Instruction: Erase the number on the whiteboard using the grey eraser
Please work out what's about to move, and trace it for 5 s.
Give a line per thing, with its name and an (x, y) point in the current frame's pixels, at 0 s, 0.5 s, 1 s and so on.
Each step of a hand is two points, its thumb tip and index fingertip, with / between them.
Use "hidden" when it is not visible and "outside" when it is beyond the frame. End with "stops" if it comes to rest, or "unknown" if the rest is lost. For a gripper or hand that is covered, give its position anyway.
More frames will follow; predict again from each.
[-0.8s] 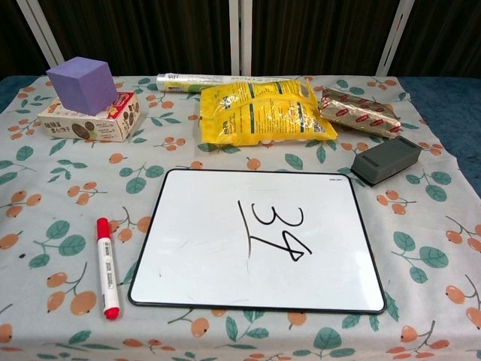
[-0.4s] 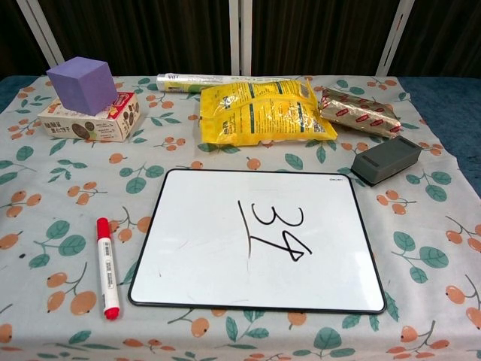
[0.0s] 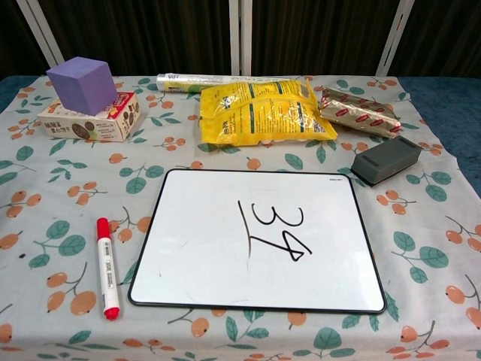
grey eraser: (386, 160) (386, 160) (386, 160) (386, 160) (387, 161) (388, 162) (388, 155) (381, 142) (350, 184) (330, 232) (311, 240)
five-fingered robot hand: outside (472, 145)/(424, 74) (410, 168)/(362, 114) (398, 171)/(363, 141) (395, 174)/(366, 148) (393, 175)/(368, 153) (391, 168)/(368, 145) (386, 155)/(361, 129) (360, 199)/(328, 173) (341, 247)/(305, 223) (322, 255)/(286, 232)

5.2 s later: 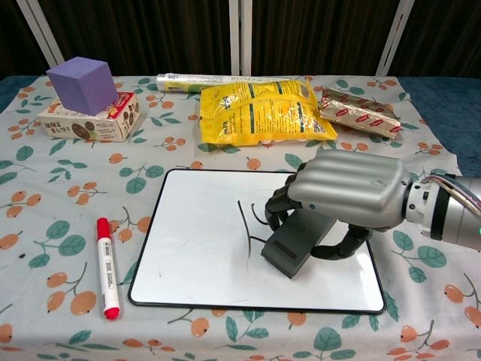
grey eraser: (300, 238) (258, 223) (235, 196) (281, 205) (308, 238) (290, 265) (240, 235) (228, 205) (278, 137) (440, 143) (445, 154)
five-fingered robot hand: (311, 252)/(275, 229) (266, 237)/(234, 214) (243, 208)/(214, 185) (289, 218)/(259, 196) (319, 253)/(284, 230) (304, 279)/(265, 255) (250, 248)/(217, 224) (234, 218)/(207, 193) (280, 153)/(255, 125) (438, 160)/(416, 130) outside

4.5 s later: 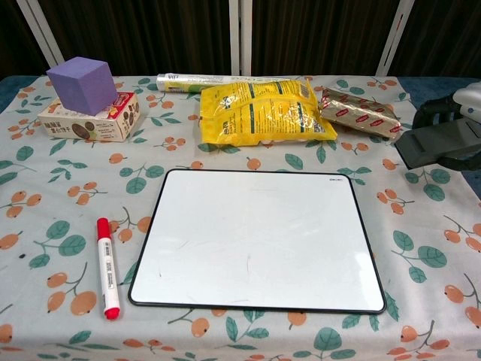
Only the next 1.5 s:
grey eraser: (440, 143) (445, 154) (450, 164) (455, 175)

